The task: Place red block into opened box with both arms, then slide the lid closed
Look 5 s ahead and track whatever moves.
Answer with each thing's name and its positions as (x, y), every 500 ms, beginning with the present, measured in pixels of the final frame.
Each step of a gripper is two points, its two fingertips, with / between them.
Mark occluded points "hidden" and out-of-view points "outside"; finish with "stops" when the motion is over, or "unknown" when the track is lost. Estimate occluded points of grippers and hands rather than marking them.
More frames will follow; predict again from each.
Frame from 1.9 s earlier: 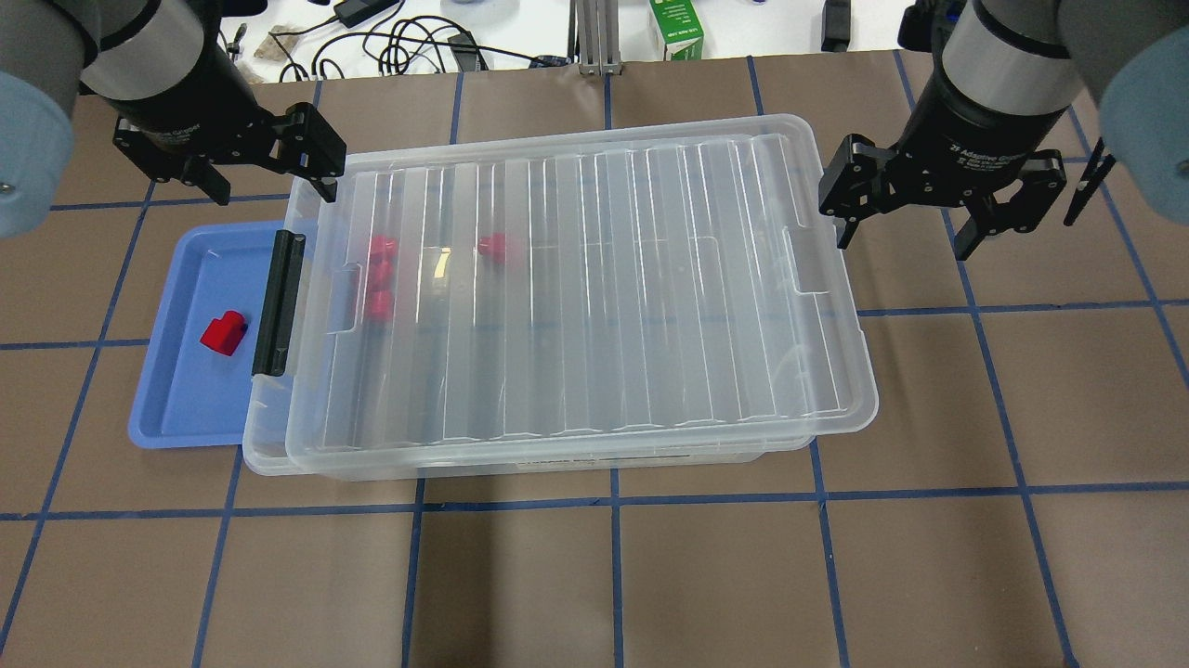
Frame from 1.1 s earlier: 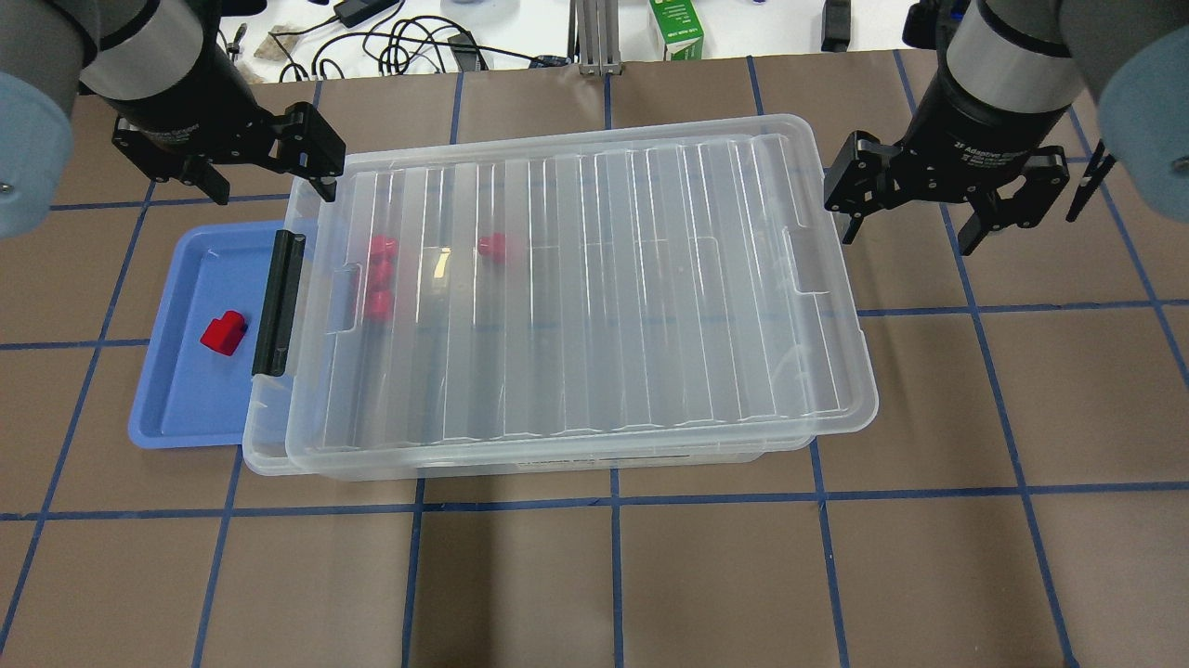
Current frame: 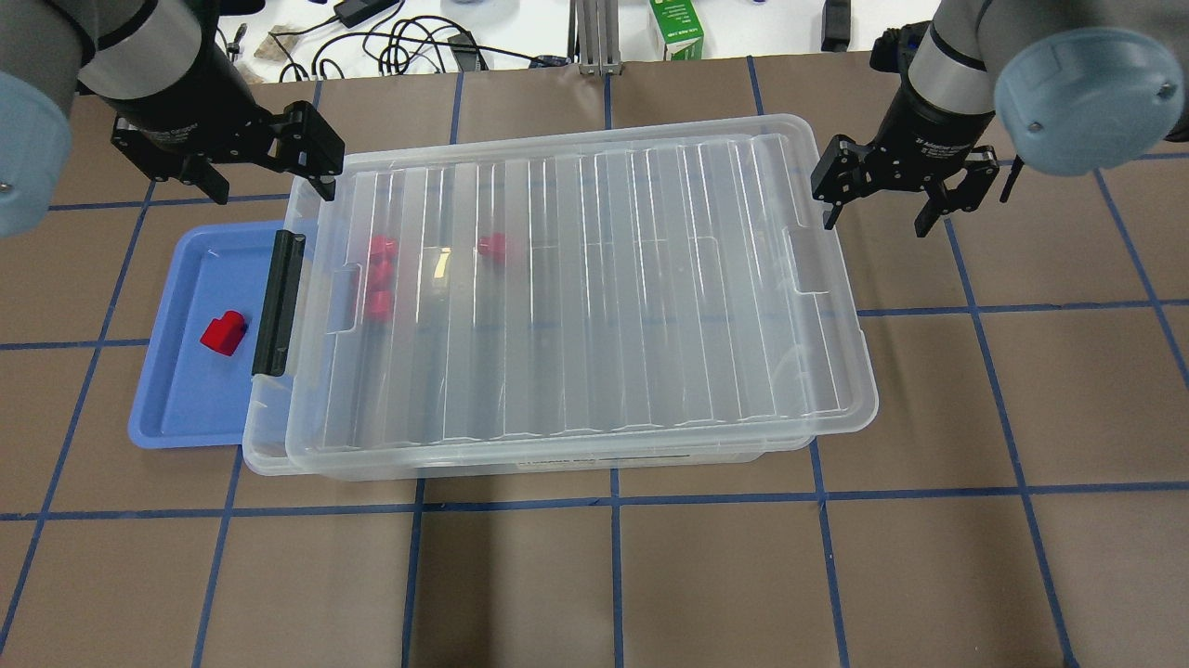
clear plastic lid: (574, 291) (574, 291) (574, 291) (574, 291) (600, 289) (641, 286) (677, 286) (702, 284) (718, 284) (728, 286) (728, 286)
robot's right gripper: (831, 223)/(916, 230) (823, 233)/(905, 239) (820, 237)/(899, 244) (818, 240)/(896, 246) (833, 230)/(911, 232) (882, 223)/(959, 226) (914, 220)/(993, 221) (944, 221)/(1022, 221) (960, 222)/(1038, 220) (972, 225)/(1052, 221) (972, 219)/(1053, 215)

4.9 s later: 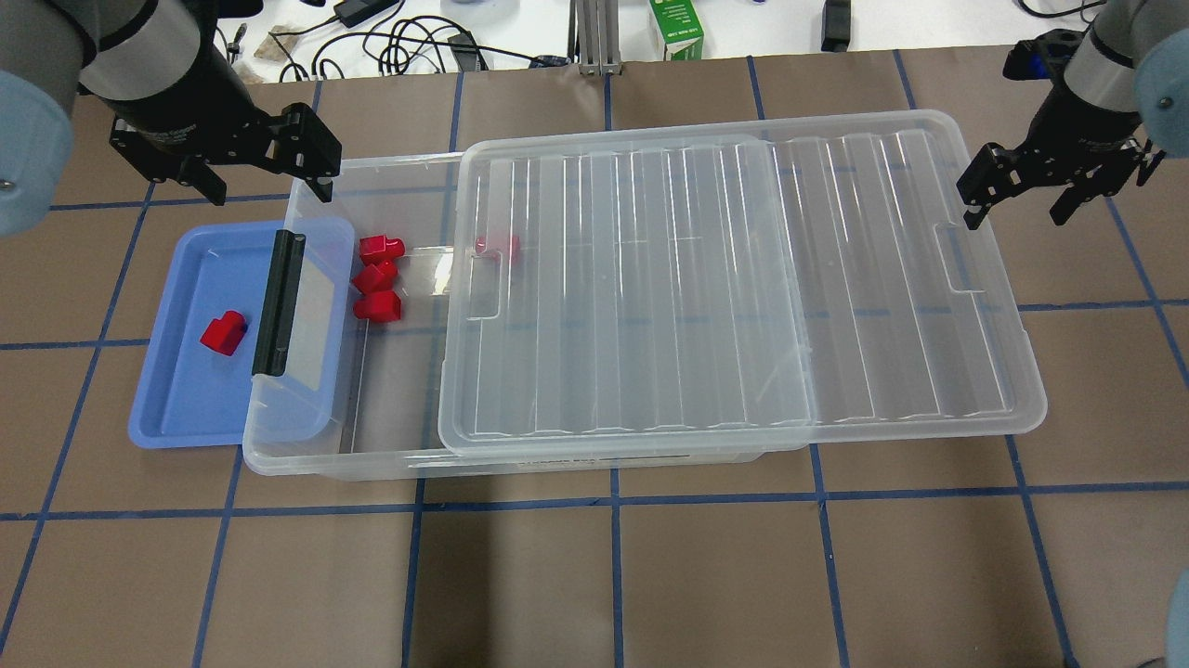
red block: (223, 332) (223, 332) (223, 332) (223, 332) (223, 331) (224, 325) (205, 300) (200, 241) (258, 233) (350, 281) (371, 311)
robot's left gripper: (220, 196)/(319, 192) (174, 190)/(271, 189) (88, 267)/(170, 265) (120, 325)/(186, 331) (156, 332)/(214, 339) (186, 338)/(224, 344) (184, 317)/(206, 321) (158, 252)/(182, 257) (251, 235)/(279, 236) (335, 296)/(362, 294) (362, 328)/(388, 327)
robot's right gripper: (973, 222)/(1053, 218) (970, 212)/(1054, 210) (967, 219)/(1065, 221) (936, 237)/(1044, 240) (922, 242)/(1030, 246) (887, 248)/(995, 254) (864, 256)/(973, 261) stops

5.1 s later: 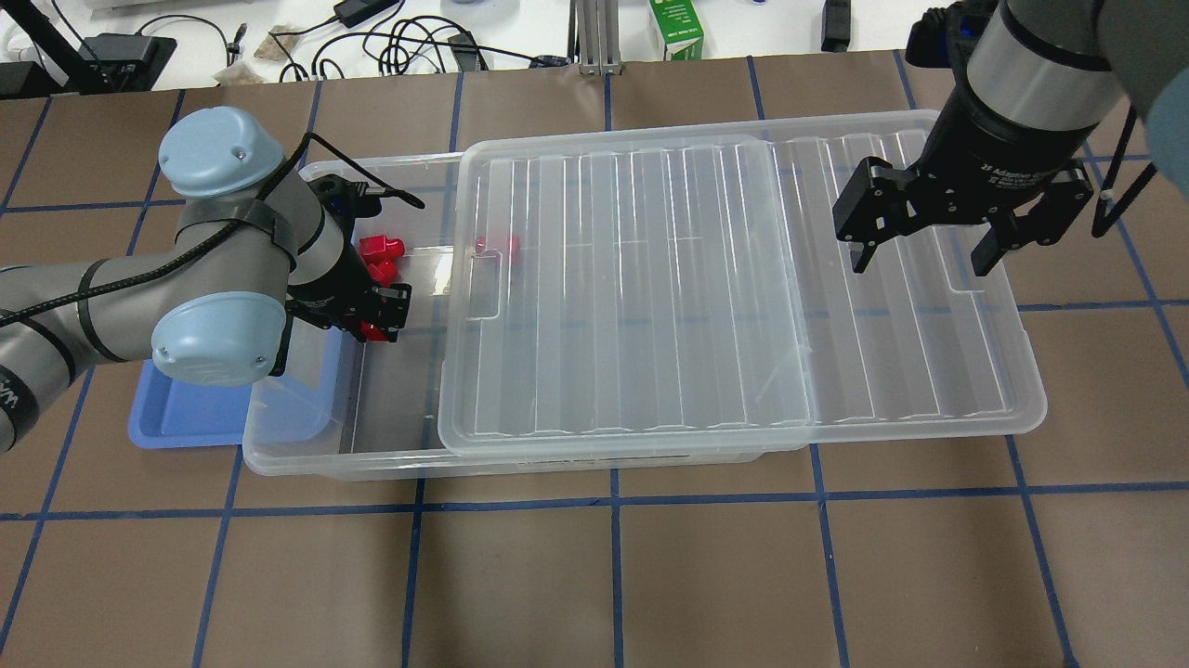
red block: (377, 319) (382, 336) (390, 352) (399, 373) stops
robot's left gripper: (361, 332)/(387, 332) (368, 349)/(393, 349) (372, 356)/(397, 356) (371, 358)/(401, 358) (354, 326)/(395, 326) (280, 232)/(361, 231) (233, 199)/(327, 198) stops
robot's right gripper: (861, 263)/(971, 267) (862, 269)/(973, 273) (860, 279)/(969, 282) (862, 277)/(971, 280) (866, 269)/(975, 272) (900, 251)/(1008, 252) (1007, 217)/(1105, 211) (1047, 217)/(1134, 206) (1033, 234)/(1114, 224) (1013, 258)/(1089, 251) (992, 270)/(1070, 268)

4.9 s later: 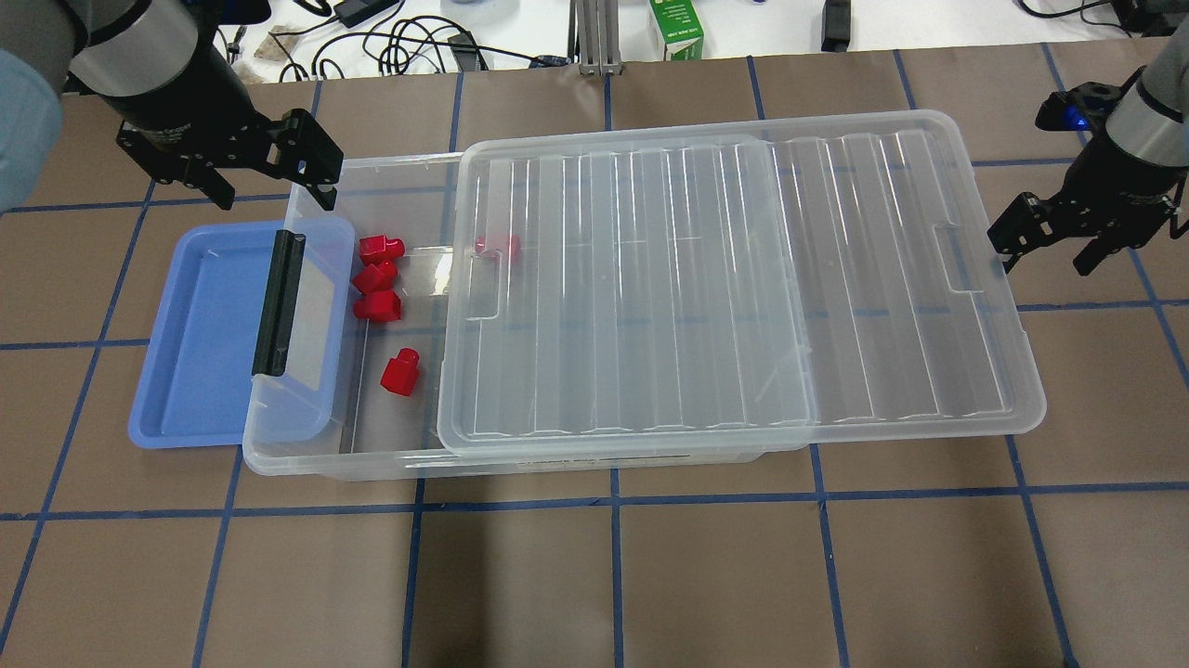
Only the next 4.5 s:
clear plastic lid: (728, 286) (688, 286) (634, 287) (591, 290) (572, 292) stops
robot's right gripper: (998, 270)/(1076, 268) (962, 267)/(1041, 267) (905, 263)/(984, 268) (860, 262)/(938, 269) (844, 260)/(923, 268) (853, 220)/(935, 227) (884, 191)/(981, 204) (838, 221)/(946, 239) (836, 262)/(946, 276) (837, 261)/(946, 276)

